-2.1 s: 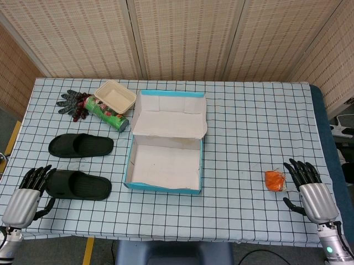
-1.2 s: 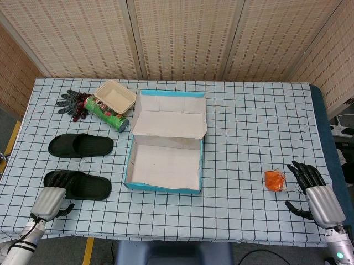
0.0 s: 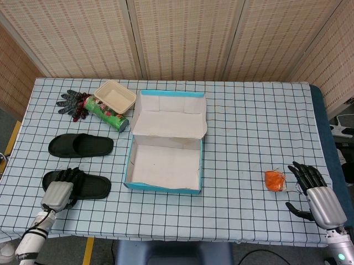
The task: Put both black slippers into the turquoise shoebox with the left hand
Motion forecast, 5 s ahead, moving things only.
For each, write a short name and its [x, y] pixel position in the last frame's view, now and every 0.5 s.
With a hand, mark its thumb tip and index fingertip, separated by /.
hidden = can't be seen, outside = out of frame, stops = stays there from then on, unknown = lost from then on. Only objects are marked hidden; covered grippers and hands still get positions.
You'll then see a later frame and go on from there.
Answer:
black slipper: [77, 185] [75, 184] [73, 181] [71, 175] [86, 164] [139, 156] [169, 160] [170, 155] [165, 156] [165, 158] [172, 164]
left robot hand: [76, 200]/[84, 172] [75, 199]/[81, 171] [73, 196]/[76, 172] [72, 191]/[73, 168] [85, 179]/[87, 156] [132, 172]/[140, 147] [163, 173]/[171, 150] [165, 168]/[173, 146] [162, 168]/[169, 148] [162, 172]/[170, 152] [167, 174]/[182, 149]

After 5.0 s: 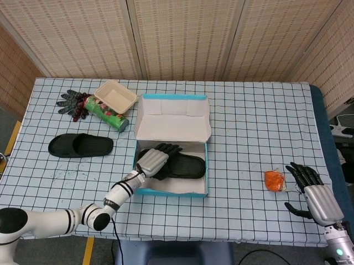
black slipper: [81, 145] [81, 145] [81, 145] [81, 145] [81, 145] [80, 145] [80, 140] [89, 138] [125, 154] [155, 174] [164, 178]
left robot hand: [167, 174]/[182, 149] [165, 167]/[180, 139] [108, 155]/[117, 125] [83, 158]/[89, 132] [75, 159]/[80, 134] [75, 157]/[79, 131] [74, 153]/[79, 131] [83, 152]/[87, 129] [111, 167]/[123, 144] [138, 182]/[154, 161] [148, 185]/[163, 166]
right robot hand: [285, 203]/[286, 166] [287, 203]/[287, 166] [287, 205]/[288, 168] [288, 208]/[291, 170] [285, 209]/[287, 172] [284, 210]/[285, 172] [283, 210]/[283, 173] [281, 212]/[280, 175] stops

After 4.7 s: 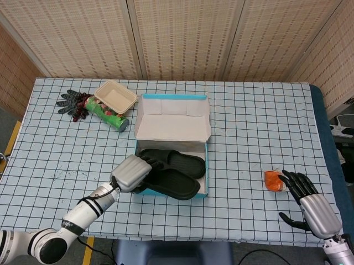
black slipper: [172, 164] [170, 163] [168, 161] [164, 157] [161, 155] [168, 158] [174, 160] [174, 160] [174, 160] [174, 160] [172, 162]
black slipper: [164, 180] [165, 177] [164, 174] [160, 171] [156, 169] [161, 171] [163, 173] [163, 173] [163, 173] [163, 174] [160, 179]
turquoise shoebox: [171, 146] [171, 145] [169, 145] [165, 141] [164, 140] [172, 143] [180, 146] [181, 146] [181, 146] [181, 146] [179, 149]
left robot hand: [147, 186]/[163, 166] [149, 185]/[163, 165] [150, 183]/[162, 165] [149, 181]/[161, 164] [149, 180]/[162, 164] [151, 182]/[165, 162] [150, 182]/[165, 158] [153, 181]/[168, 156] [166, 189]/[183, 165] [173, 191]/[190, 169] [172, 192]/[188, 172]

